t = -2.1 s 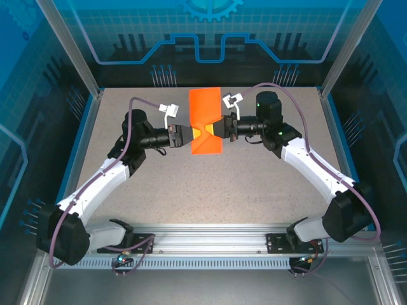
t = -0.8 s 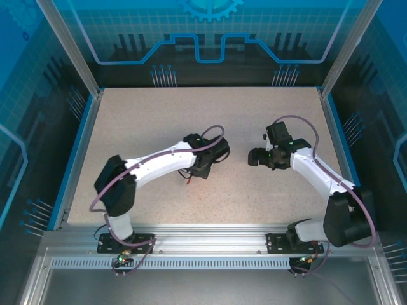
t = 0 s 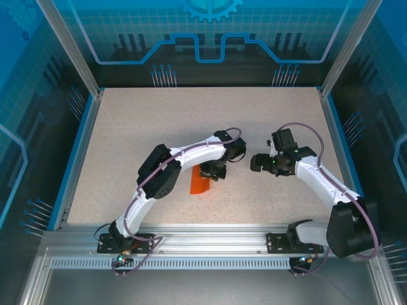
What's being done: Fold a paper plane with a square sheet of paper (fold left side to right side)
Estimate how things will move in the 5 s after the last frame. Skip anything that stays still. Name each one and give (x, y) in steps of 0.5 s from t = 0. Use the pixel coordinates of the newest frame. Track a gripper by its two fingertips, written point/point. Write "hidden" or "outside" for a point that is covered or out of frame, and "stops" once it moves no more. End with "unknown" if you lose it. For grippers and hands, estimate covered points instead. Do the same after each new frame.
robot's left gripper: (204, 178)/(208, 179) (209, 172)/(222, 173) (186, 166)/(200, 163) (185, 173)/(196, 167) (188, 176)/(199, 170) (188, 176)/(198, 170) (195, 178)/(203, 173) (197, 179)/(199, 178) (197, 179)/(197, 179) stops
robot's right gripper: (254, 166)/(273, 169) (250, 167)/(267, 170) (227, 161)/(234, 162) (209, 155)/(211, 156) (212, 158)/(214, 159) (212, 160)/(214, 160) (212, 160)/(214, 160) (210, 159)/(215, 159) (208, 161)/(219, 157) (202, 200)/(214, 185) (195, 199)/(205, 185)

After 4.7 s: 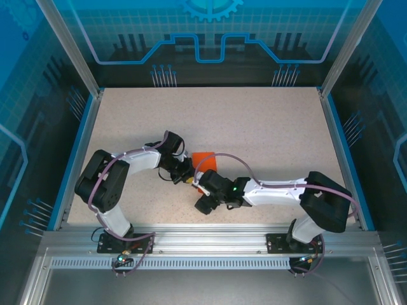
robot's left gripper: (197, 180)/(197, 180) (197, 180)/(197, 180) (192, 181)/(198, 177) (191, 167)/(194, 165) (206, 167)/(208, 166) (205, 171)/(206, 171) stops
robot's right gripper: (200, 203)/(212, 187) (195, 195)/(201, 187) (200, 190)/(200, 190) (200, 190)/(200, 190) (200, 190)/(200, 190) (205, 185)/(205, 185) (212, 181)/(212, 181) (214, 180)/(214, 180) stops

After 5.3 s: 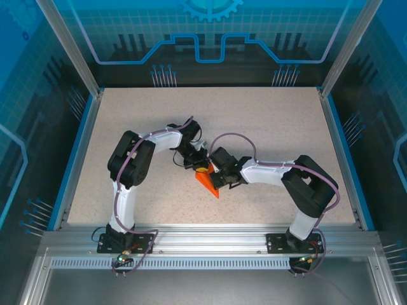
robot's left gripper: (206, 171)/(207, 171) (206, 172)/(207, 171) (206, 172)/(207, 171) (206, 167)/(209, 166) (195, 163)/(197, 163) (202, 174)/(203, 174) (206, 179)/(207, 179) (203, 181)/(204, 181) stops

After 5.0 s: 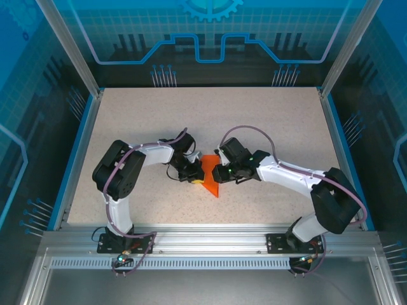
robot's left gripper: (202, 183)/(203, 182) (202, 183)/(203, 183) (202, 183)/(203, 182) (202, 183)/(203, 182) (202, 183)/(203, 183) (202, 183)/(203, 183) (203, 183)/(203, 183) (203, 184)/(203, 184) (203, 184)/(203, 184) (200, 182)/(202, 182) (207, 189)/(209, 189)
robot's right gripper: (215, 176)/(219, 176) (210, 188)/(210, 188) (208, 190)/(208, 190) (210, 192)/(210, 192) (212, 194)/(212, 194) (216, 197)/(216, 197) (218, 200)/(218, 200) (221, 201)/(221, 201) (215, 196)/(215, 196) stops

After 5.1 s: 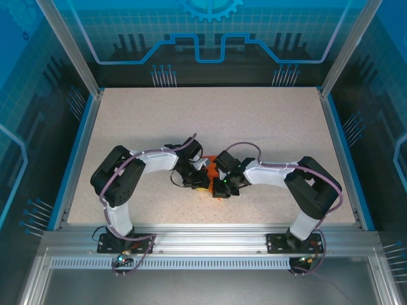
robot's left gripper: (207, 190)/(208, 190) (208, 188)/(209, 188) (208, 189)/(208, 189) (206, 187)/(206, 187) (200, 183)/(200, 183) (192, 177)/(192, 177) (181, 167)/(186, 167) (175, 167)/(186, 163) (186, 178)/(195, 171) (196, 176)/(202, 172) (198, 169)/(202, 167)
robot's right gripper: (216, 197)/(216, 197) (216, 197)/(216, 197) (216, 197)/(216, 197) (216, 197)/(216, 197) (215, 196)/(215, 196) (215, 196)/(215, 196) (215, 195)/(215, 195) (215, 177)/(223, 175) (214, 178)/(221, 175) (214, 189)/(222, 184) (207, 193)/(215, 187)

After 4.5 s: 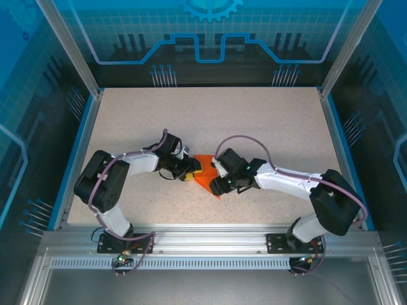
robot's left gripper: (196, 176)/(202, 172) (198, 169)/(202, 167) (198, 170)/(201, 168) (190, 168)/(199, 162) (180, 164)/(187, 158) (194, 179)/(200, 174) (198, 179)/(205, 175) stops
robot's right gripper: (214, 189)/(223, 184) (206, 193)/(215, 187) (211, 190)/(216, 187) (213, 189)/(214, 189) (212, 192)/(213, 192) (212, 192)/(212, 192) (211, 193)/(212, 193) (211, 193)/(212, 193) (209, 188)/(214, 187) (208, 177)/(213, 177) (209, 180)/(211, 180)

